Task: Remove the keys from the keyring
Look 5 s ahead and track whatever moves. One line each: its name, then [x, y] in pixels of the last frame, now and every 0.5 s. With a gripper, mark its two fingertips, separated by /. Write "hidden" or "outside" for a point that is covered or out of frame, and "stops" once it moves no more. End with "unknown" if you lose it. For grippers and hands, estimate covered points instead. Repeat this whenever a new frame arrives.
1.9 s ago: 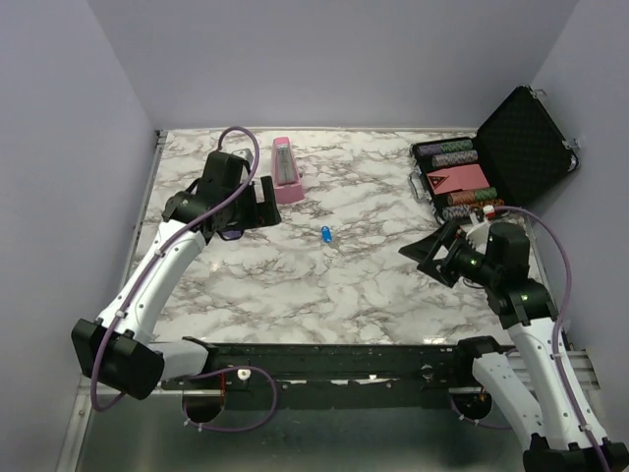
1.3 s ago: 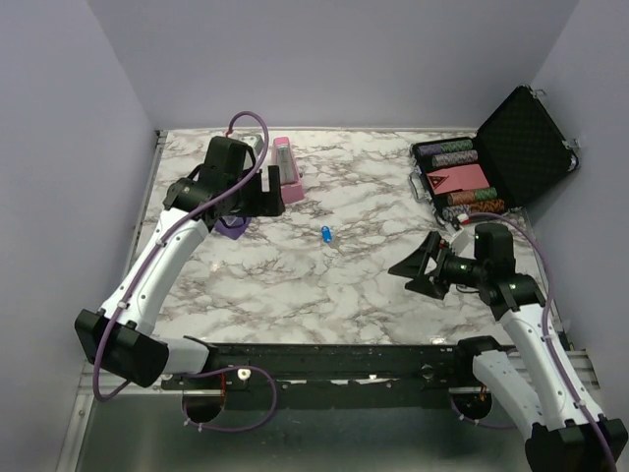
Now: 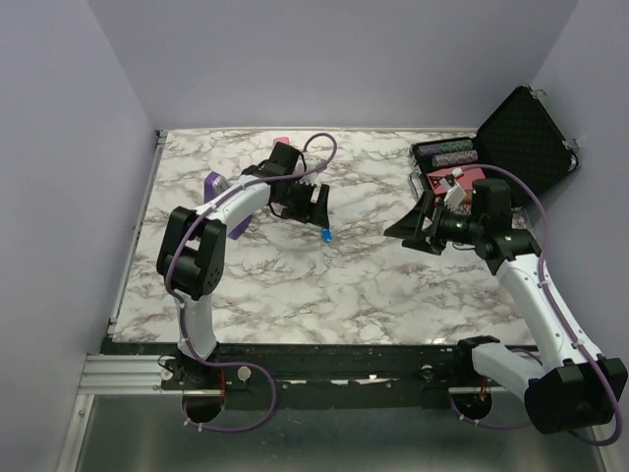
robot's left gripper: [309, 222]/[329, 227] [317, 226]/[335, 229] [323, 225]/[340, 227] [327, 238]/[343, 238] [332, 241]/[345, 241] [335, 233]/[346, 233] [322, 245]/[343, 250] [324, 233]/[344, 246] [323, 238]/[339, 250] [327, 241]/[338, 250] [330, 243]/[334, 247]

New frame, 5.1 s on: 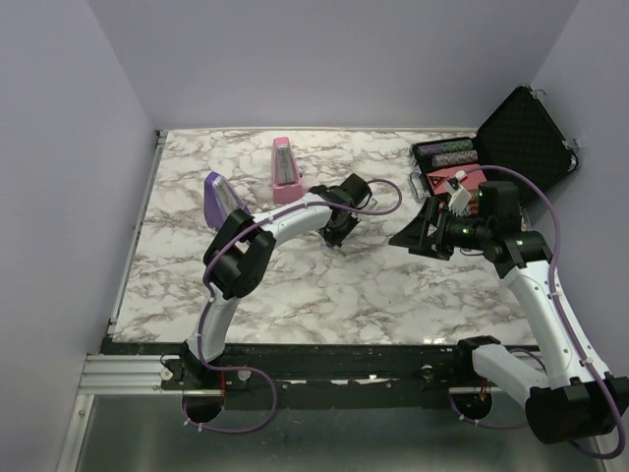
keyring with blue tag and keys: [334, 246] [335, 242] [333, 215] [325, 199] [333, 193] [336, 176] [339, 159] [338, 150] [334, 147] [332, 142] [330, 137]
robot's left gripper: [332, 245]/[332, 245] [333, 238]/[333, 238] [332, 211]/[332, 211] [327, 191]/[327, 191] [334, 191]/[334, 191] [337, 172]/[337, 172] [337, 151]/[337, 151] [335, 140]/[335, 140] [332, 133]/[332, 133] [331, 123]/[331, 123] [326, 119]/[326, 119]
robot's right gripper: [392, 240]/[409, 248] [391, 225]/[408, 234] [393, 171]/[396, 184] [380, 131]/[374, 145] [358, 112]/[343, 125] [354, 127]/[325, 130] [347, 140]/[318, 143] [339, 137]/[316, 144] [338, 132]/[315, 139] stops

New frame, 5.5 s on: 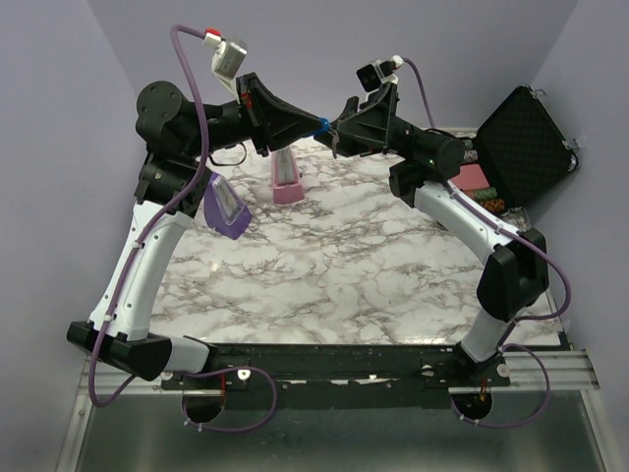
keyring with blue tag and keys: [327, 132] [324, 133] [323, 131] [319, 126] [316, 125] [316, 125] [317, 128] [317, 129] stops
robot's left gripper: [320, 119]/[320, 119] [317, 121]/[317, 121] [315, 118]/[315, 118] [309, 115]/[309, 115] [307, 118]/[307, 118] [307, 119]/[307, 119] [307, 122]/[307, 122] [308, 123]/[308, 123] [310, 124]/[310, 124] stops
robot's right gripper: [334, 127]/[314, 135] [334, 125]/[314, 132] [332, 125]/[315, 132] [329, 128]/[316, 133] [327, 131]/[314, 136] [325, 132]/[314, 137] [326, 135]/[317, 139] [324, 137]/[316, 142] [319, 137]/[313, 141] stops

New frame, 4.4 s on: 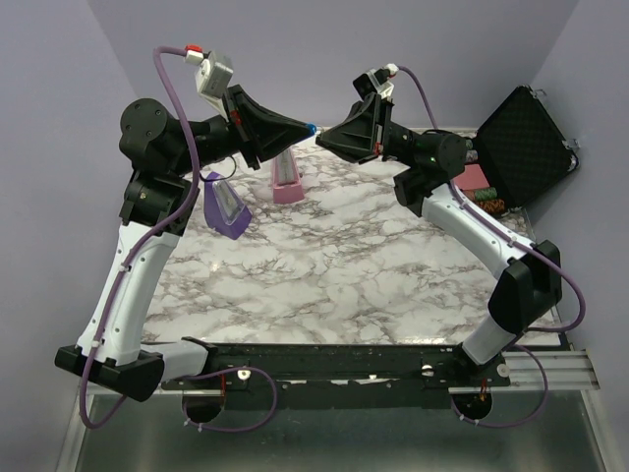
keyring with blue tag and keys: [316, 132] [316, 133] [315, 140] [308, 159] [318, 183] [333, 191] stops
robot's left gripper: [309, 127]/[309, 127] [309, 129]/[309, 129] [307, 136]/[307, 136] [286, 166]/[297, 191] [278, 153]/[292, 180] [305, 167]/[312, 183] [314, 172]/[314, 190] [334, 168]/[334, 184] [338, 166]/[340, 179] [336, 167]/[338, 173] [338, 171]/[338, 171]
robot's right gripper: [318, 138]/[316, 139] [317, 139]/[316, 140] [317, 144]/[317, 144] [310, 148]/[310, 148] [319, 181]/[319, 181] [334, 186]/[334, 186] stops

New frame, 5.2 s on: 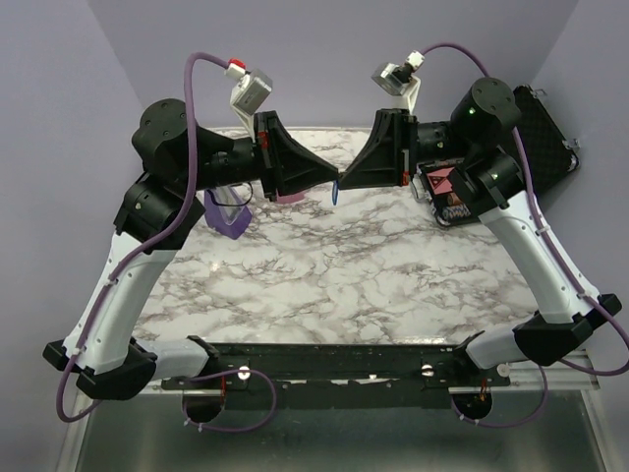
keyring with blue tag and keys: [336, 188] [335, 202] [337, 218] [339, 234] [337, 239] [328, 218] [318, 190] [317, 181] stops
robot's left gripper: [339, 172]/[339, 172] [336, 190]/[336, 190] [340, 208]/[340, 208] [344, 223]/[344, 223] [342, 224]/[342, 224] [320, 175]/[335, 198] [302, 163]/[303, 183] [305, 159]/[301, 174] [314, 157]/[312, 166] [319, 160]/[319, 162] [320, 165]/[320, 165]
robot's right gripper: [336, 184]/[336, 184] [336, 197]/[336, 197] [337, 215]/[337, 215] [339, 230]/[339, 230] [338, 234]/[338, 234] [325, 214]/[325, 214] [319, 183]/[319, 183] [319, 176]/[319, 176] stops

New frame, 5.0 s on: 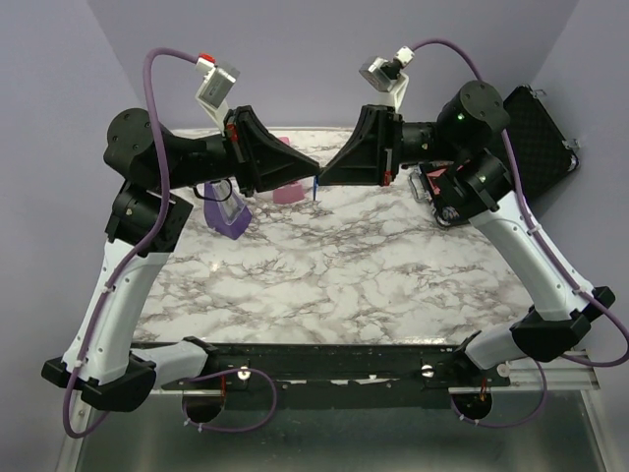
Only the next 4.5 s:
keyring with blue tag and keys: [316, 183] [322, 203] [328, 224] [330, 234] [325, 220] [320, 201] [316, 188] [312, 186] [308, 184] [308, 182]
robot's left gripper: [320, 166]/[320, 166] [324, 197]/[324, 197] [334, 218]/[334, 218] [335, 226]/[335, 226] [317, 189]/[327, 219] [293, 166]/[299, 189] [298, 159]/[296, 179] [305, 160]/[304, 173] [309, 163]/[309, 169] [312, 162]/[312, 162]
robot's right gripper: [316, 178]/[316, 178] [319, 205]/[319, 205] [329, 225]/[329, 225] [330, 233]/[330, 233] [327, 221]/[327, 221] [318, 197]/[318, 197] [318, 183]/[318, 183] [309, 179]/[309, 179] stops

